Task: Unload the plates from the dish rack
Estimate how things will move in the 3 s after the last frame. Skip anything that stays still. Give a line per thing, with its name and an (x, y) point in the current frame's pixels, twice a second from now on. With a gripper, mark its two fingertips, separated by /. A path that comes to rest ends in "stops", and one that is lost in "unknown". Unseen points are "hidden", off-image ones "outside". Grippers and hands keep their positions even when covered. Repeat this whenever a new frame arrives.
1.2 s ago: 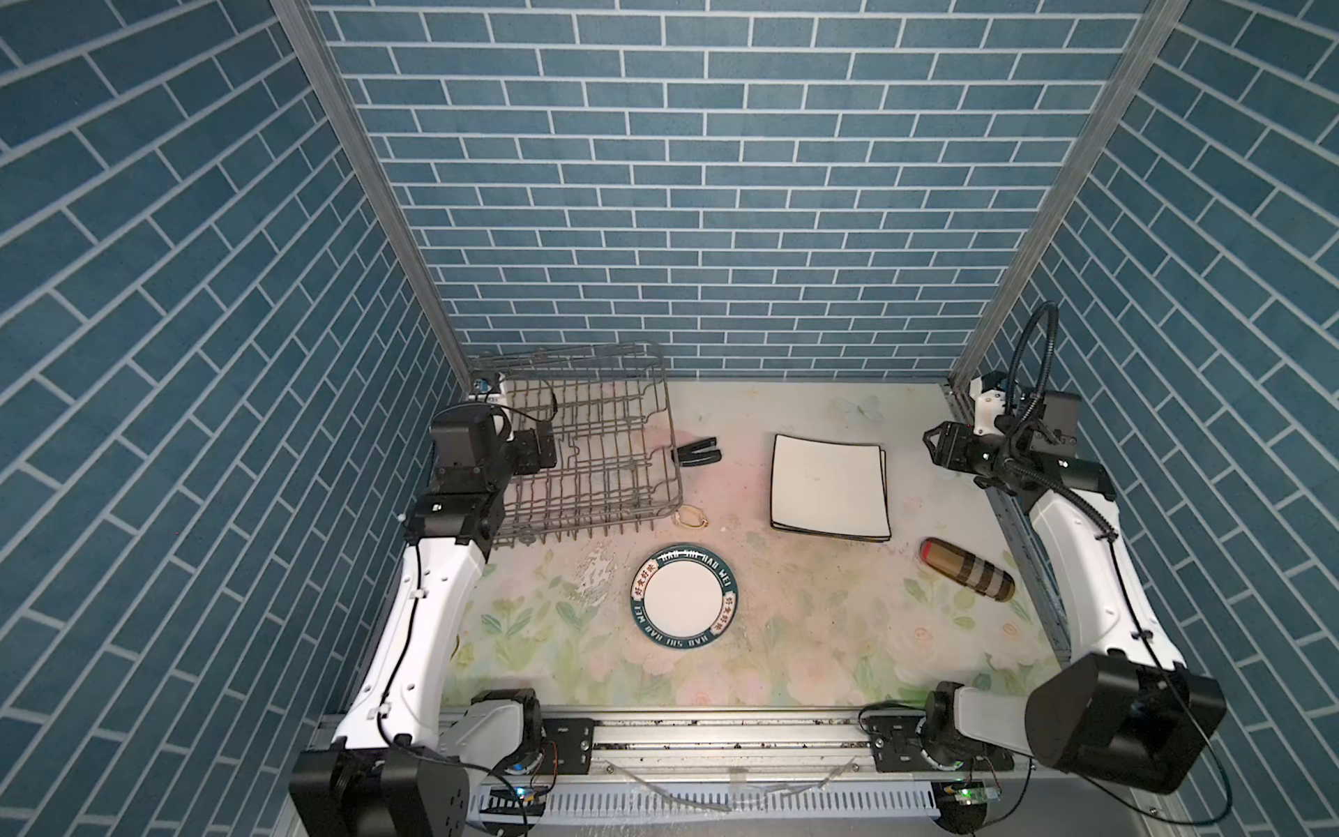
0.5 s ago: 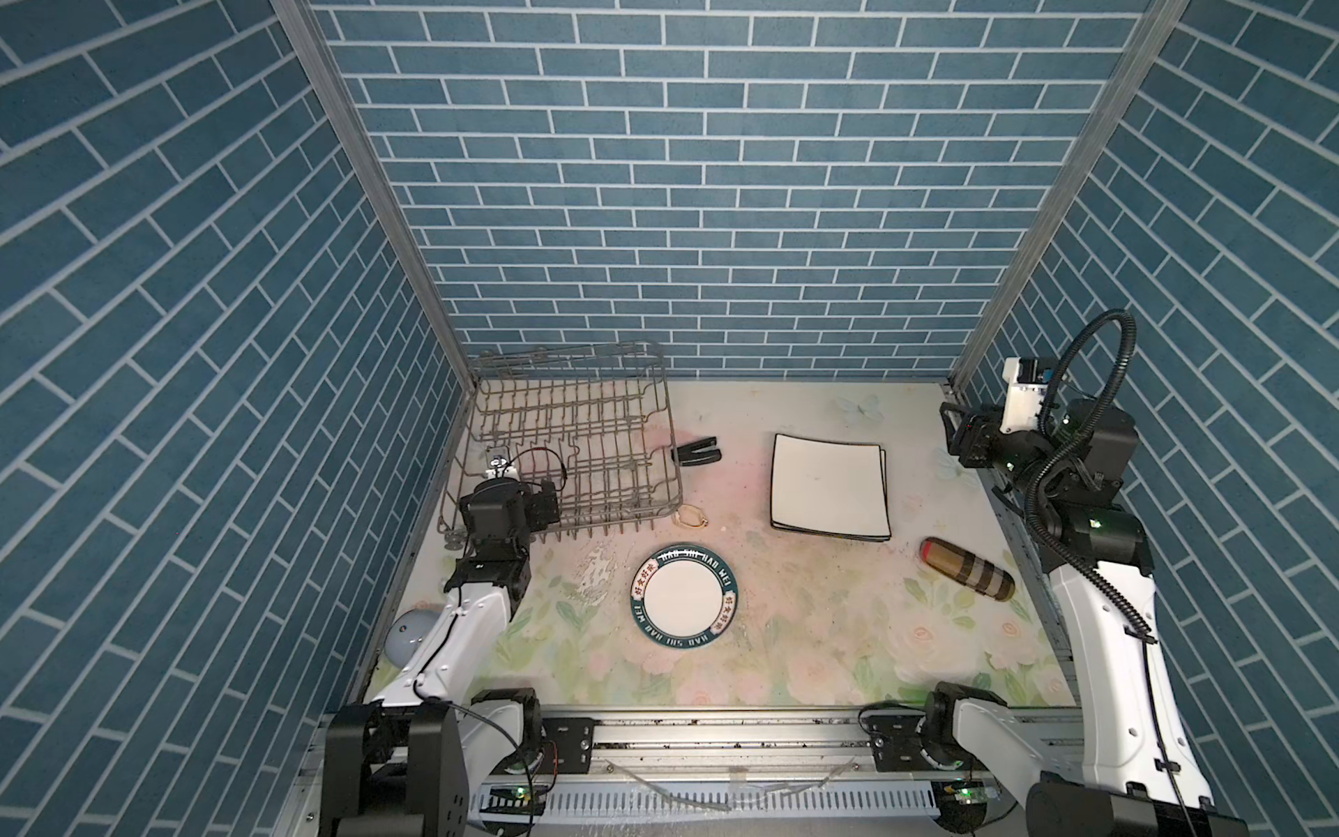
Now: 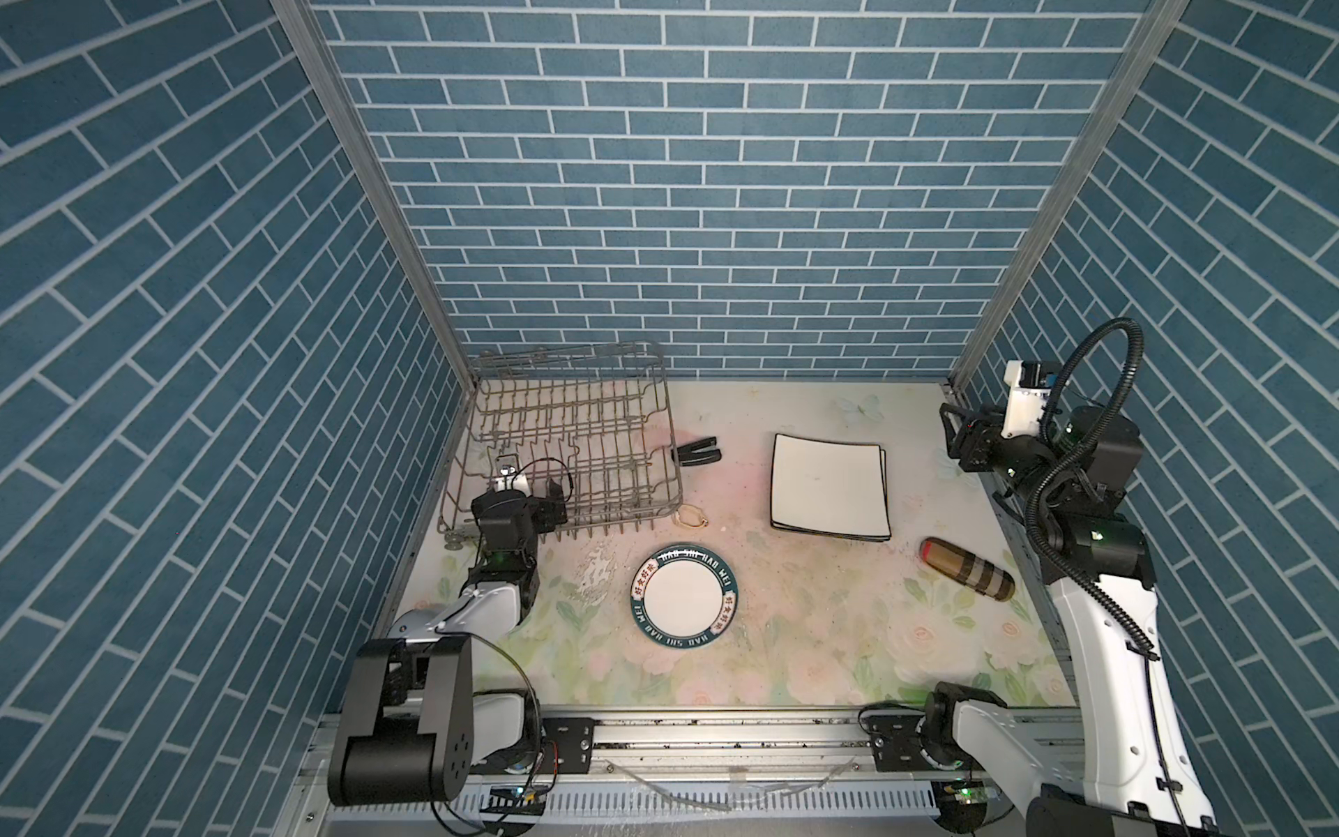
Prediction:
robot's left gripper: (497, 491)/(550, 483) (521, 483)/(572, 483) (529, 474)/(579, 477) stops
robot's right gripper: (944, 407)/(980, 407) (942, 412)/(979, 412) (937, 427)/(974, 429) (919, 468)/(957, 472) (903, 492)/(939, 497) (896, 492)/(931, 496) (888, 487)/(935, 492)

